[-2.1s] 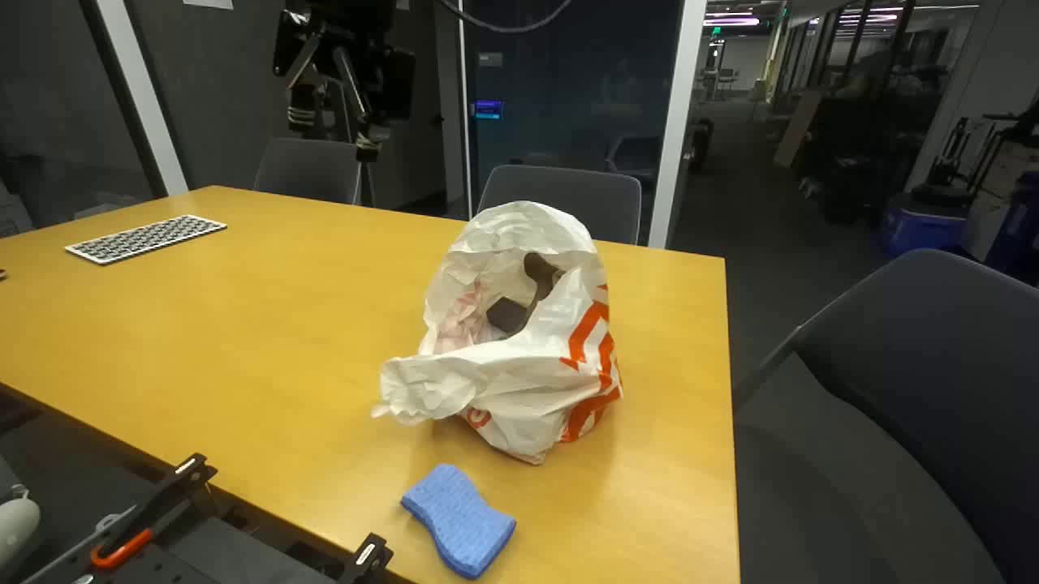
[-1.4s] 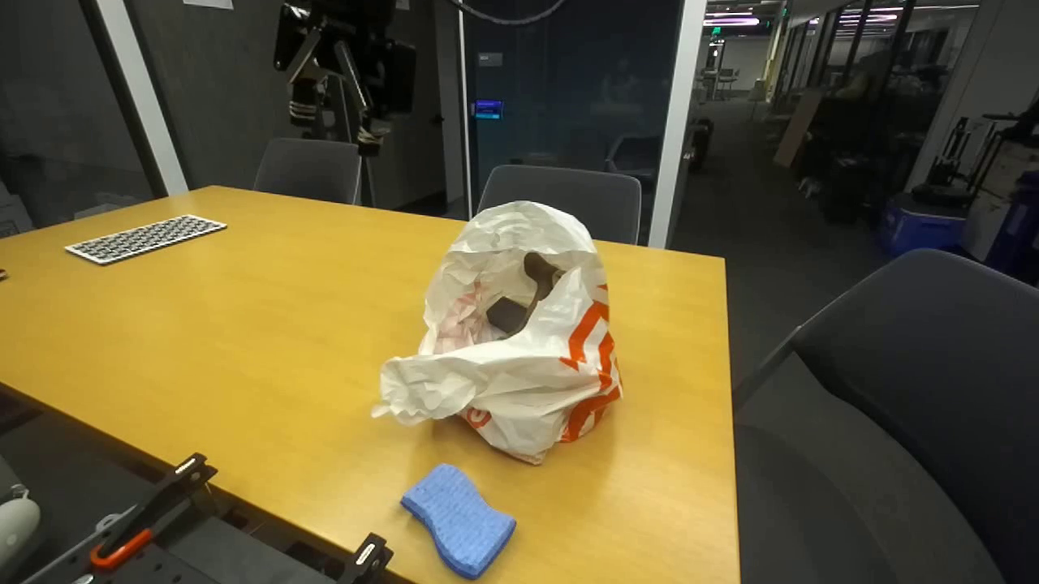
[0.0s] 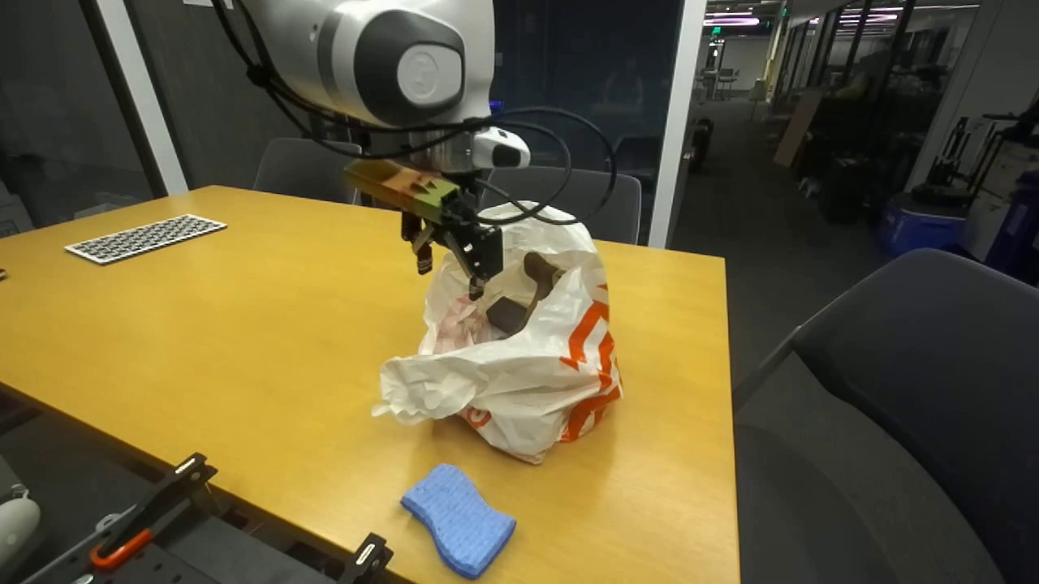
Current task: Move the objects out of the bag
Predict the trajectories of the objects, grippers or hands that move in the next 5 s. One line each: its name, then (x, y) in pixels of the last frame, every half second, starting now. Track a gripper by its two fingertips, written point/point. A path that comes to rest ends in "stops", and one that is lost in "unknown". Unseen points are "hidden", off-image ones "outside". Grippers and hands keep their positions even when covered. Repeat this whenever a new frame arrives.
brown plush toy: (542, 289) (542, 289) (542, 291) (541, 297) (527, 313) (492, 295) (439, 253) (400, 232) (371, 199) (307, 229) (311, 287)
white and red plastic bag: (515, 336) (515, 336) (515, 336) (515, 336) (512, 342) (508, 335) (494, 321) (476, 324) stops
gripper: (476, 298)/(429, 276) (544, 316)/(496, 302) (571, 323)/(524, 313) (564, 331)/(540, 327) (556, 335)/(549, 334) (516, 316)/(508, 314) (433, 237)/(424, 233) (418, 257)/(409, 257) (394, 199)/(386, 200) (313, 206)/(298, 206) (345, 228)/(298, 230)

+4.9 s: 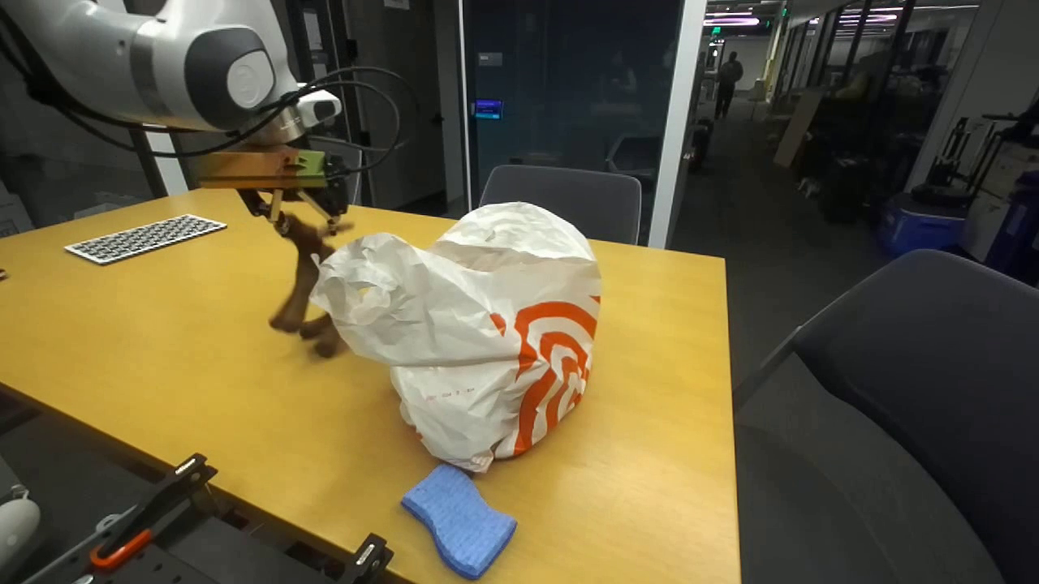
brown plush toy: (308, 284) (325, 300) stops
gripper: (332, 232)/(289, 234) (382, 189)/(329, 187) (438, 184)/(393, 178) (439, 231)/(413, 219) (426, 221)/(422, 207) (422, 246)/(423, 228) (436, 292)/(436, 274) (474, 362)/(476, 343) (494, 397)/(496, 374) (517, 401)/(519, 375) (541, 385)/(544, 362)

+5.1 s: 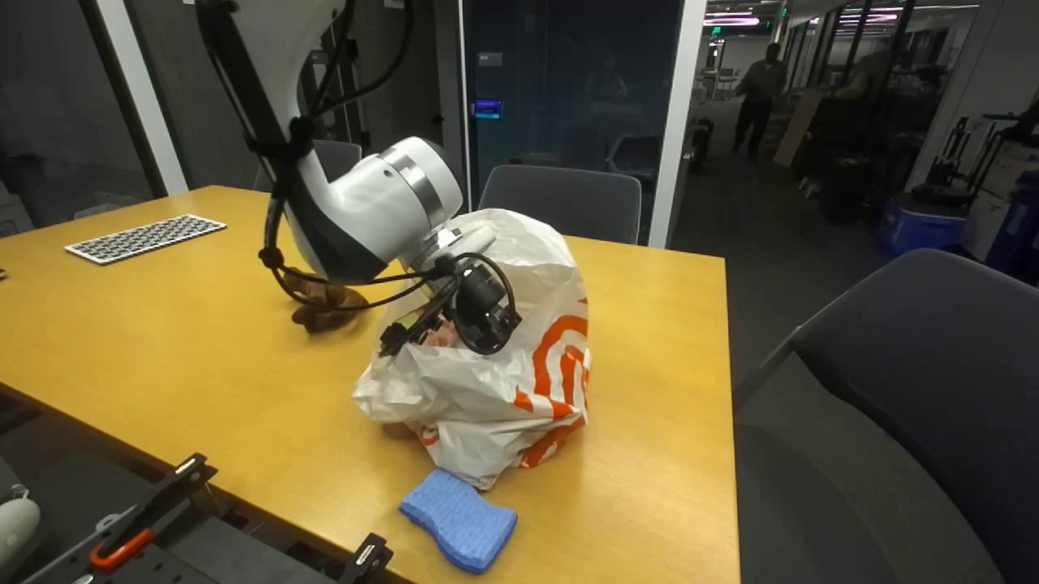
red plush radish with green leaves: hidden hidden hidden hidden (464, 337) (407, 328) (393, 301) (354, 274) (314, 265) (284, 312) (262, 346)
gripper: (545, 393)/(548, 372) (548, 401)/(550, 393) (556, 380)/(556, 376) (533, 350)/(533, 345) (462, 327)/(462, 321) (400, 307)/(398, 302) (390, 275)/(387, 270) (341, 248)/(337, 245) (285, 198)/(280, 196) (255, 191)/(225, 179) (337, 138)/(298, 117)

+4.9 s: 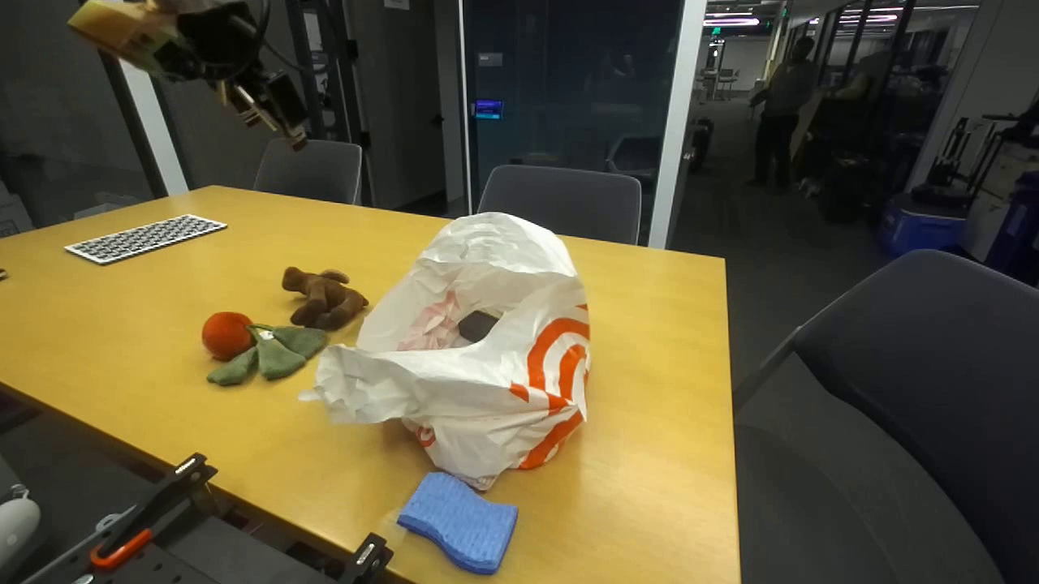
gripper: (300, 146)/(258, 125) (413, 208)/(386, 183) (415, 326)/(397, 294) (467, 371)/(452, 338) (504, 379)/(494, 344) (524, 386)/(520, 350) (530, 401)/(529, 366) (541, 401)/(541, 370) (547, 400)/(548, 383) (546, 383)/(545, 367) (516, 344)/(513, 327)

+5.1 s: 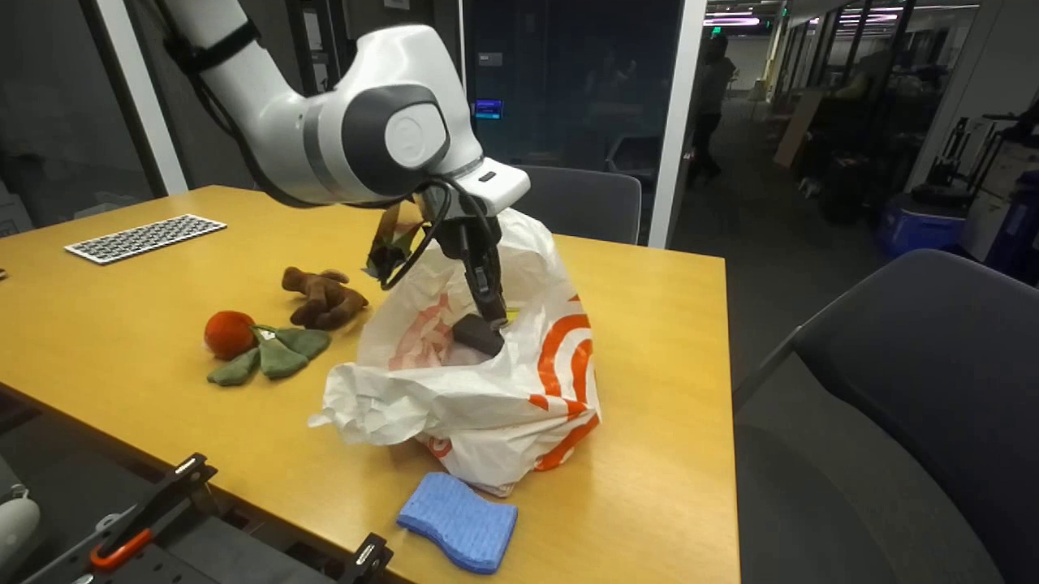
yellow tub with orange lid: (511, 321) (449, 290) (334, 235) (254, 272) (238, 344) (250, 359) (262, 375) (259, 384) (248, 389) (254, 385) (232, 399)
gripper: (505, 334)/(502, 318) (436, 296)/(430, 283) (313, 214)/(301, 203) (237, 253)/(217, 242) (242, 298)/(203, 281) (354, 295)/(314, 284) (441, 321)/(413, 309) (465, 349)/(450, 330) (459, 347)/(460, 316) (481, 339)/(495, 304) (500, 361)/(515, 331)

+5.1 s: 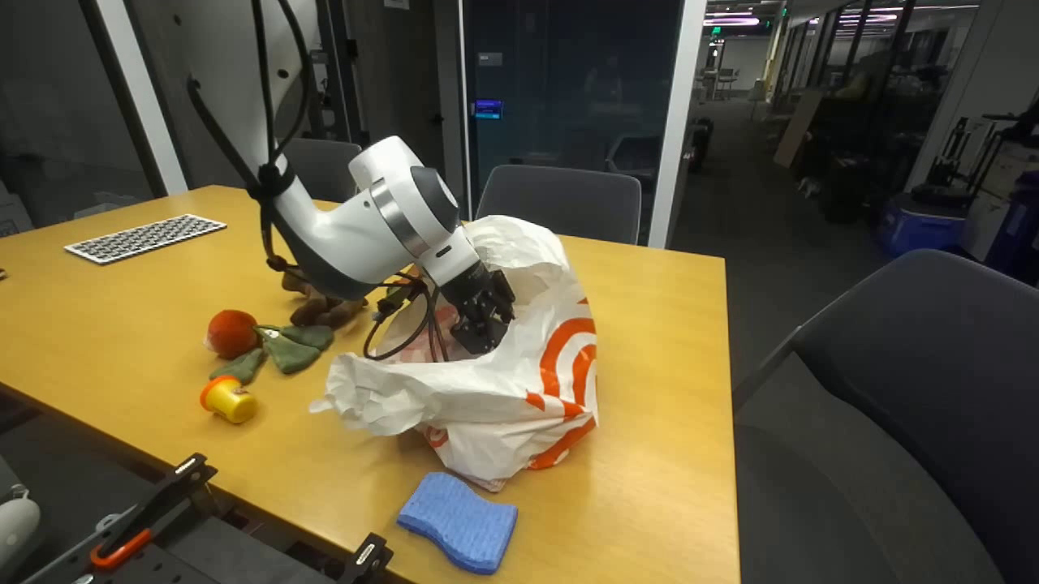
yellow tub with orange lid: (229, 401) (248, 388) (238, 394) (237, 394) (233, 397) (239, 394) (246, 390) (238, 394) (243, 391) stops
black block: (479, 334) (477, 335) (471, 341) (466, 347) stops
gripper: (502, 361)/(516, 334) (508, 348)/(511, 341) (494, 340)/(495, 337) (471, 325)/(472, 322) (463, 339)/(467, 329) (465, 336)/(456, 321) (478, 355)/(462, 340) (470, 351)/(473, 326) (479, 371)/(494, 340) (488, 378)/(499, 358) (480, 373)/(492, 355)

